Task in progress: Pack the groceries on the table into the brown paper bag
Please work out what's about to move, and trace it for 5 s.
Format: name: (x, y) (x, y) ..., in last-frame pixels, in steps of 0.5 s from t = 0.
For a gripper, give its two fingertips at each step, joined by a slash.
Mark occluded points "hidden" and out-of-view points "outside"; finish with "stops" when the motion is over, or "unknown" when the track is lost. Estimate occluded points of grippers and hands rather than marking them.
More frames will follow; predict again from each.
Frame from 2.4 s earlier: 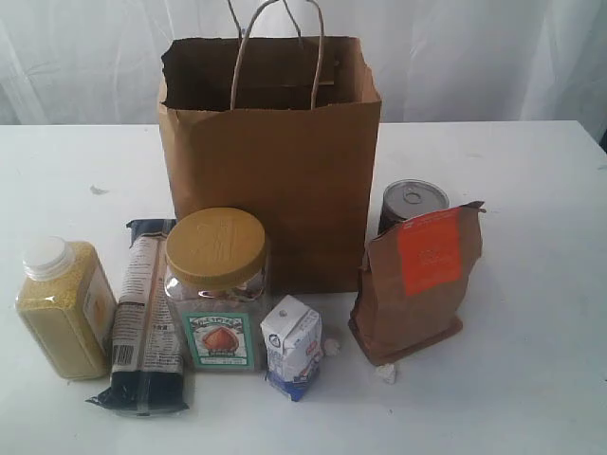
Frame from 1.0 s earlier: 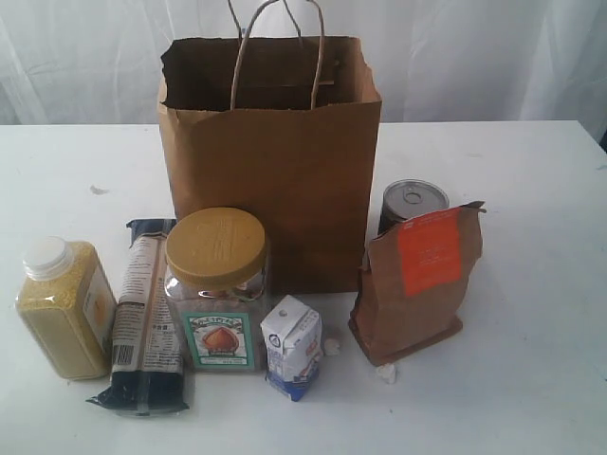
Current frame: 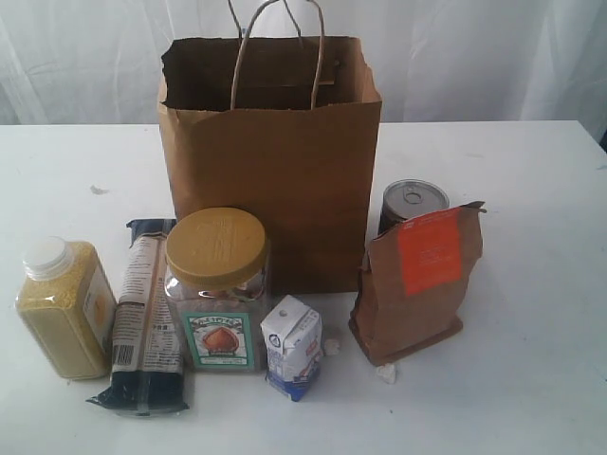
robot's left gripper: outside outside outside outside outside outside outside (6, 251)/(93, 254) (18, 246)/(105, 243) (19, 255)/(104, 259) (27, 254)/(85, 260)

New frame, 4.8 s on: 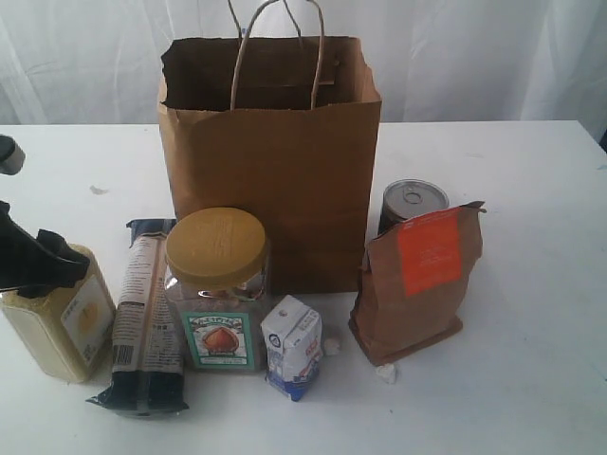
yellow grain bottle: (60, 313) (42, 325) (21, 339) (8, 322) (33, 272) (114, 175) (195, 79) hidden hidden hidden hidden
brown paper bag: (270, 163) (270, 163) (270, 163) (270, 163) (270, 163) (270, 163) (270, 163) (270, 163) (257, 167) stops
nut jar with gold lid: (217, 291) (217, 291) (217, 291) (217, 291) (217, 291) (217, 291) (217, 291) (217, 291) (214, 307) stops
robot's left gripper: (30, 255)/(87, 259) (7, 259)/(63, 277) outside/(23, 297) outside/(7, 286) outside outside outside outside outside outside outside

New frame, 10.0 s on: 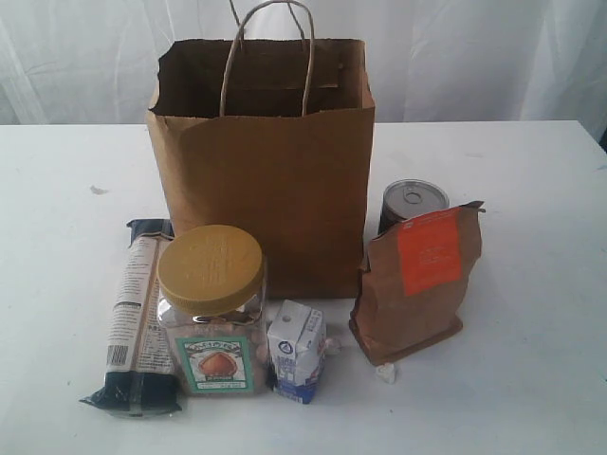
small blue and white carton: (297, 351) (297, 351) (297, 351) (297, 351) (297, 351) (297, 351) (297, 351) (299, 350) (302, 341) (306, 356) (311, 385)
robot's right gripper: outside outside outside (600, 375)/(600, 374) outside (362, 292)/(362, 292) (286, 326)/(314, 263) (283, 355)/(309, 297) (291, 350)/(310, 303) (341, 437)/(361, 382) (307, 378)/(342, 327)

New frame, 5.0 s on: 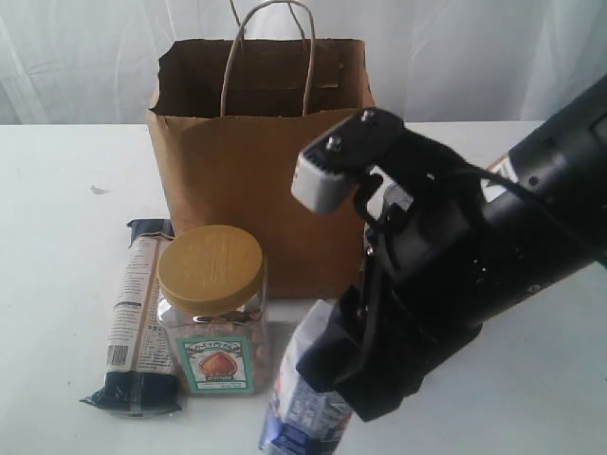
small blue and white carton: (311, 385) hidden hidden (303, 0) (291, 28) (308, 69) (328, 91) (335, 100) (339, 109) hidden hidden
brown paper bag: (263, 167) (263, 167) (263, 167) (263, 167) (263, 167) (265, 167) (267, 167) (268, 167) (269, 168) (271, 168) (276, 166)
robot's right gripper: (307, 378)/(342, 327) (126, 117)/(198, 107) outside outside outside (309, 25)/(363, 24) (322, 33)/(376, 35) (328, 39)/(381, 45) (320, 41)/(389, 51) (320, 44)/(388, 58) outside/(392, 15)

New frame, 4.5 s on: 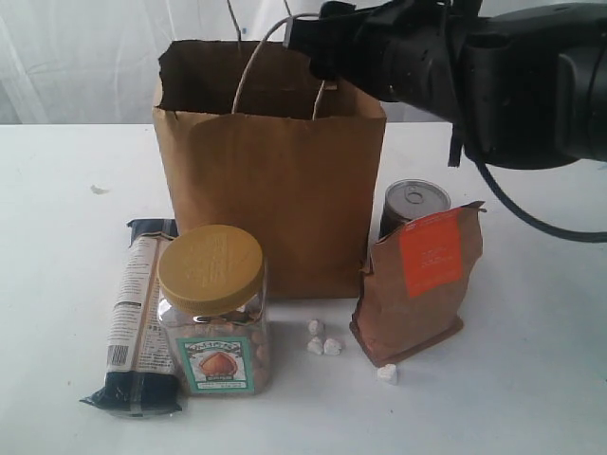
robot's right gripper: (321, 44)/(389, 57) outside/(388, 22) outside outside outside (575, 99)/(575, 99) (460, 212)/(460, 211) (427, 251)/(453, 200) (416, 251)/(430, 208) (427, 221)/(427, 220) (427, 203)/(427, 203)

